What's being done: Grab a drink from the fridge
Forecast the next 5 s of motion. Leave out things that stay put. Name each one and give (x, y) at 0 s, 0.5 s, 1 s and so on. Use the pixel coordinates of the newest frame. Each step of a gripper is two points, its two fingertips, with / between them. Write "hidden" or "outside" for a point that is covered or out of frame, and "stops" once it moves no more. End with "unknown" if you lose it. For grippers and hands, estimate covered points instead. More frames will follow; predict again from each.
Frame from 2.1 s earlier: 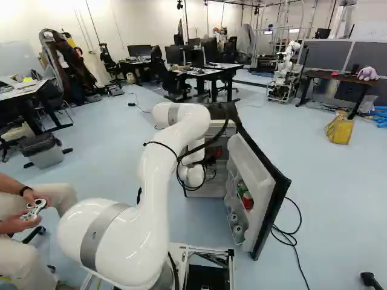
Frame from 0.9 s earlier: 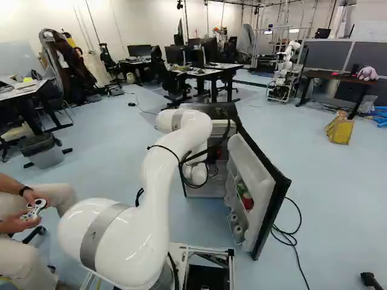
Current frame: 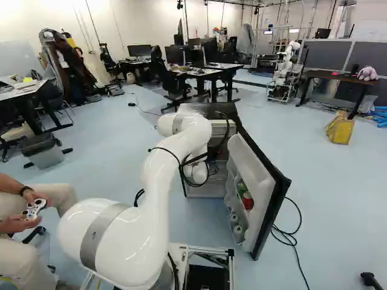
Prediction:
red soda can: hidden hidden hidden hidden (209, 156) (208, 158) (205, 159) (204, 160) (202, 160) (199, 158) (197, 154)
robot's right gripper: (203, 149)/(216, 150) (206, 148)/(213, 149) (207, 147)/(213, 147) (207, 145)/(213, 146) (206, 148)/(212, 148) (204, 151)/(210, 152) (202, 155)/(209, 156) (200, 156)/(207, 156) (198, 156)/(205, 157) (195, 156)/(203, 156) (194, 152)/(202, 152)

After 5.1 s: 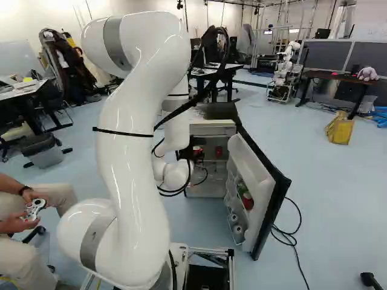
red soda can: (197, 153) (197, 149) (196, 144) (195, 141) (195, 138) (195, 134) (196, 131) (196, 127) (196, 123) (197, 119) (197, 116)
robot's right gripper: (194, 151)/(202, 151) (194, 145)/(202, 146) (193, 140)/(202, 141) (193, 137)/(201, 137) (193, 133)/(201, 134) (193, 130)/(201, 130) (193, 126)/(202, 126) (193, 122)/(202, 122) (194, 118)/(202, 118) (194, 114)/(202, 114) (194, 110)/(202, 110)

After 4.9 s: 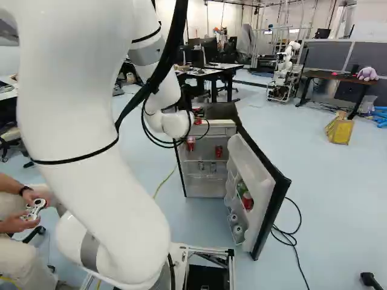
robot's right gripper: (194, 111)/(202, 111) (195, 109)/(203, 109) (196, 107)/(204, 106) (198, 105)/(205, 105) (198, 107)/(205, 107) (196, 108)/(207, 107) (190, 110)/(211, 109) (189, 111)/(212, 111) (197, 111)/(220, 112) (208, 112)/(233, 115) (220, 110)/(245, 115)

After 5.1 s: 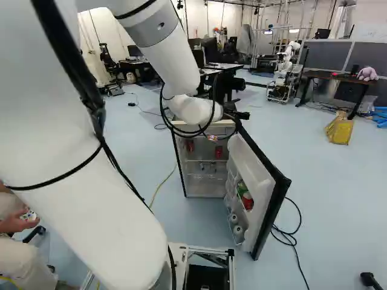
robot's right gripper: (222, 109)/(248, 115) (233, 114)/(258, 122) (243, 119)/(267, 130) (251, 124)/(275, 137) (259, 129)/(281, 145) (264, 135)/(285, 153) (269, 140)/(287, 160) (273, 144)/(291, 165) (273, 145)/(290, 166) (272, 146)/(290, 168) (272, 149)/(289, 171)

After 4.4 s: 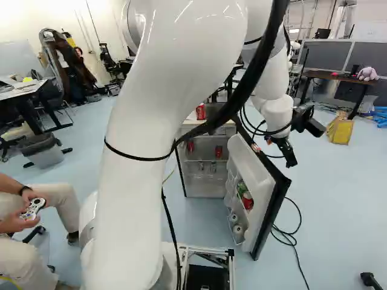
black mini fridge door: (255, 189) (255, 189) (255, 189) (255, 189) (249, 191) (242, 192) (232, 192) (227, 190) (222, 188) (217, 186) (213, 184)
robot's right gripper: (272, 146)/(290, 167) (272, 149)/(289, 170) (270, 152)/(288, 174) (268, 155)/(287, 178) (264, 157)/(283, 180) (258, 157)/(277, 180) (252, 157)/(270, 179) (246, 156)/(265, 178) (240, 156)/(259, 177) (234, 156)/(253, 176) (227, 156)/(246, 175)

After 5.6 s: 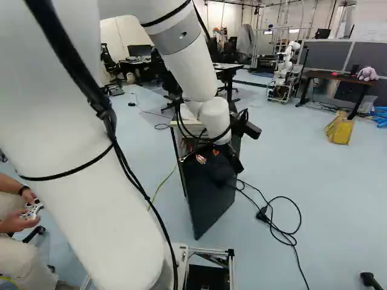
black mini fridge door: (210, 181) (209, 179) (207, 176) (206, 173) (206, 171) (205, 169) (205, 167) (205, 166) (205, 165) stops
robot's right gripper: (219, 156)/(238, 174) (212, 155)/(231, 173) (204, 154)/(224, 170) (198, 152)/(218, 167) (191, 151)/(212, 163) (186, 148)/(206, 160) (182, 146)/(203, 157) (179, 144)/(200, 154) (179, 142)/(199, 151) (178, 141)/(198, 149) (179, 139)/(198, 147)

